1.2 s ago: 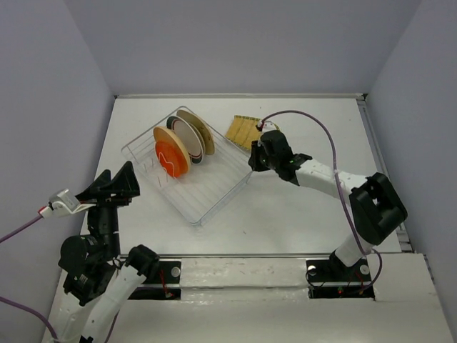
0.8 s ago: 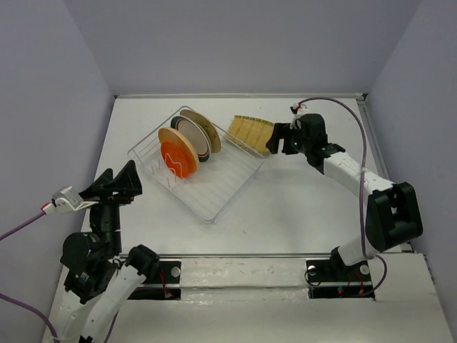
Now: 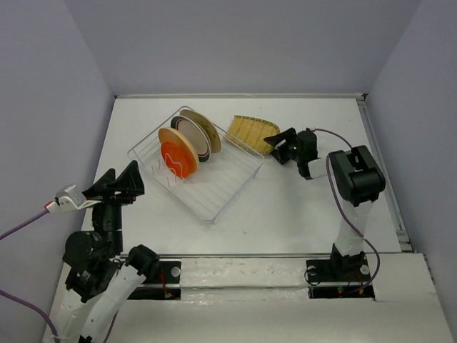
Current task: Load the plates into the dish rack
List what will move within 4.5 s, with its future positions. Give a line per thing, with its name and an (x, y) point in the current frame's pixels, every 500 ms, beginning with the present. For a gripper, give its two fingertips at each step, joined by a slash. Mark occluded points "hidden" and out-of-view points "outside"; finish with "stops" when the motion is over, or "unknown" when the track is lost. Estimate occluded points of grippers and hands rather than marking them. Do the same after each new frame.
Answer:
yellow woven bamboo plate: (252, 134) (255, 109) (254, 61) (170, 123) (167, 141) (170, 154) (167, 162) (163, 164) stops
left gripper: (112, 169)/(135, 161) (112, 169)/(135, 161) (111, 169)/(134, 161) (103, 173)/(124, 163) stops
right gripper: (272, 153)/(264, 139) (269, 130)/(266, 123) (267, 88)/(268, 76) (179, 129)/(176, 121) (169, 138)/(165, 132) (164, 146)/(161, 140) (156, 153)/(154, 147) (150, 153)/(152, 145) (140, 145)/(174, 119) (187, 132)/(233, 108)

